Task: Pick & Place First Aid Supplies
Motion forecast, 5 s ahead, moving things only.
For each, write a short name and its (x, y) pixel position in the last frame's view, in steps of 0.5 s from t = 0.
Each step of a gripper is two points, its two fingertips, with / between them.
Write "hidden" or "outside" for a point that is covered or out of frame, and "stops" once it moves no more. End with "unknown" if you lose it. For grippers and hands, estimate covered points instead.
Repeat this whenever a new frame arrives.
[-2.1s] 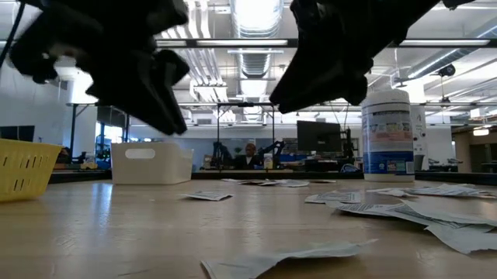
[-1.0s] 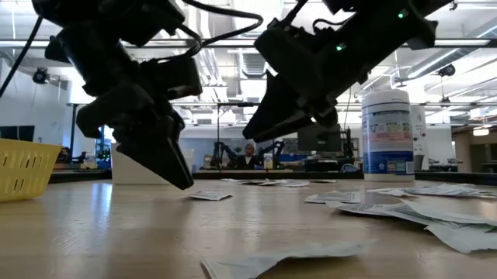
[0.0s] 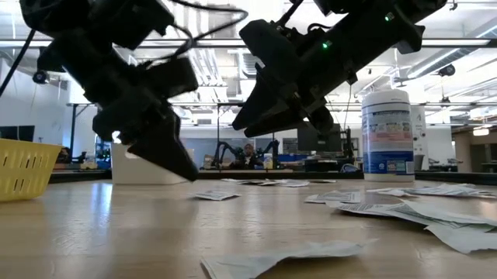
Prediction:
white printed square packet: (216, 195) (216, 195) (215, 195) (217, 195) (217, 195) (217, 195) (217, 195) (218, 194) (218, 193) (218, 193) (220, 184)
robot's left gripper: (195, 173)/(194, 174) (196, 171)/(196, 172) (194, 187)/(194, 188) (188, 208)/(189, 211) (186, 211)/(188, 212) (187, 210)/(189, 211) (188, 209)/(190, 210) (187, 210)/(189, 211) (188, 209)/(189, 210) (191, 205)/(192, 207) (194, 179)/(195, 180)
robot's right gripper: (236, 127)/(246, 133) (236, 127)/(245, 133) (235, 127)/(245, 132) (239, 135)/(250, 142) (258, 159)/(272, 169) (240, 141)/(252, 150) (235, 181)/(248, 189) (230, 188)/(244, 197) (230, 189)/(244, 201) (230, 190)/(236, 195) (229, 189)/(229, 189)

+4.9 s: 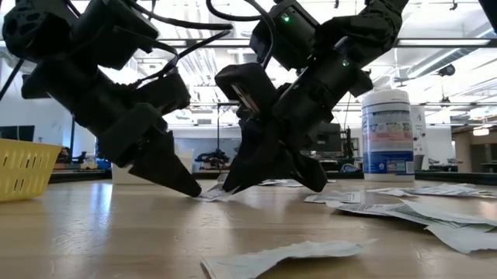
white printed square packet: (217, 192) (230, 149) (258, 143) (344, 116) (426, 91) hidden hidden hidden hidden hidden hidden
robot's left gripper: (195, 189)/(196, 190) (196, 140)/(197, 137) (200, 122)/(201, 118) (198, 125)/(199, 121) (197, 126)/(199, 122) (197, 126)/(199, 122) (198, 125)/(199, 121) (199, 125)/(200, 122) (201, 126)/(202, 123) (210, 118)/(211, 115) (216, 140)/(218, 138)
robot's right gripper: (229, 189)/(229, 189) (245, 147)/(245, 147) (276, 139)/(276, 139) (360, 125)/(360, 125) (472, 85)/(472, 85) outside outside outside outside (470, 77)/(474, 82) (407, 105)/(412, 107)

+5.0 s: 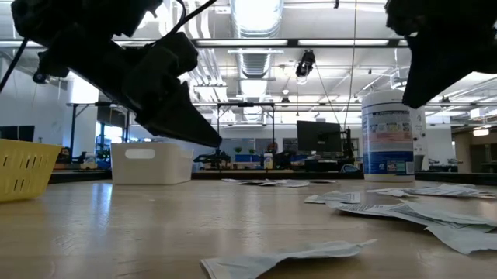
narrow wrapped bandage: (393, 192) (393, 192) (395, 186) (397, 177) (360, 184) (307, 185) (289, 185) (288, 185) (288, 185) (275, 189) (269, 189)
small flat white packet: (387, 191) (387, 191) (386, 191) (385, 191) (354, 191) (300, 192) (283, 192) (282, 192) (281, 192) (265, 193) (259, 194)
robot's left gripper: (216, 140)/(218, 138) (216, 141)/(218, 138) (215, 141)/(217, 138) (215, 141)/(217, 138) (217, 140)/(218, 138) (235, 150)/(234, 151) (266, 177)/(265, 182) (277, 163)/(276, 171) (277, 172)/(274, 180) (262, 198)/(257, 207) (248, 220)/(240, 230)
robot's right gripper: (407, 105)/(412, 107) (383, 125)/(385, 125) (383, 162)/(383, 162) (387, 192)/(387, 192) (352, 193)/(352, 193) (301, 193)/(301, 193) (286, 194)/(286, 194) (285, 195)/(285, 195) (288, 198)/(288, 198) (267, 196)/(267, 196) (267, 199)/(267, 199)

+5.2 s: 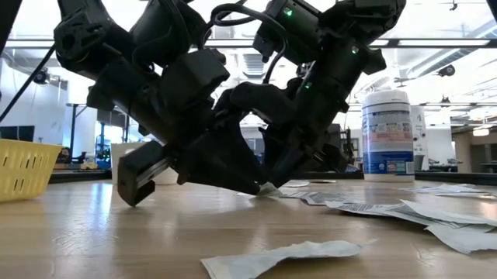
robot's left gripper: (249, 219)/(240, 229) (245, 223)/(236, 233) (240, 234)/(234, 241) (233, 240)/(233, 241) (229, 244)/(229, 244) (246, 198)/(246, 198) (255, 167)/(255, 167) (253, 194)/(253, 194) (239, 209)/(239, 209) (231, 217)/(231, 217) (230, 218)/(230, 218)
robot's right gripper: (264, 198)/(264, 198) (259, 196)/(259, 196) (257, 194)/(257, 194) (257, 193)/(257, 193) (267, 164)/(267, 164) (298, 135)/(298, 135) (296, 149)/(296, 149) (287, 145)/(287, 145) (292, 152)/(292, 152) (294, 173)/(285, 167) (290, 198)/(281, 190)

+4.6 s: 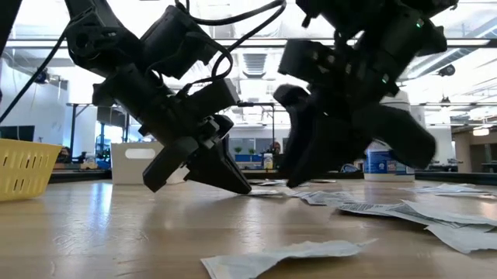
narrow wrapped bandage: (266, 193) (265, 193) (261, 189) (262, 180) (263, 172) (271, 158) (297, 133) (296, 127) (279, 124) (272, 120) (266, 129)
small flat white packet: (252, 194) (251, 194) (248, 194) (246, 194) (243, 194) stops
robot's left gripper: (230, 217)/(230, 217) (230, 218)/(230, 218) (225, 224)/(225, 224) (222, 225)/(222, 225) (231, 195)/(231, 195) (234, 174)/(231, 178) (253, 151)/(251, 154) (267, 129)/(263, 129) (272, 122)/(269, 119) (267, 125)/(267, 125) (259, 136)/(259, 136)
robot's right gripper: (290, 185)/(281, 177) (286, 204)/(278, 194) (275, 202)/(269, 192) (270, 195)/(269, 191) (269, 187)/(269, 187) (285, 153)/(285, 153) (316, 119)/(316, 119) (316, 123)/(316, 123) (289, 116)/(289, 116) (284, 115)/(284, 115) (281, 115)/(281, 116)

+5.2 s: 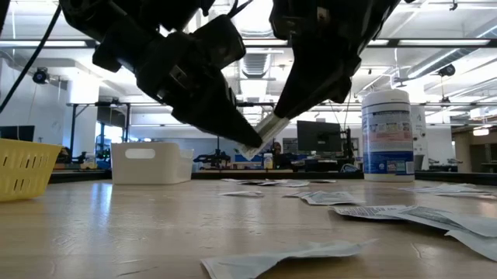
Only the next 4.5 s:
narrow wrapped bandage: (264, 134) (198, 138) (113, 111) (16, 101) hidden hidden hidden hidden hidden hidden
robot's left gripper: (256, 141)/(256, 141) (198, 141)/(198, 141) (113, 103)/(113, 103) outside outside outside outside outside outside outside
robot's right gripper: (279, 115)/(281, 119) (284, 119)/(286, 123) (283, 119)/(284, 122) (287, 126)/(289, 128) (292, 133)/(294, 135) (291, 134)/(293, 136) (289, 134)/(291, 136) (288, 134)/(291, 136) (290, 136)/(293, 139) (295, 137)/(298, 140)

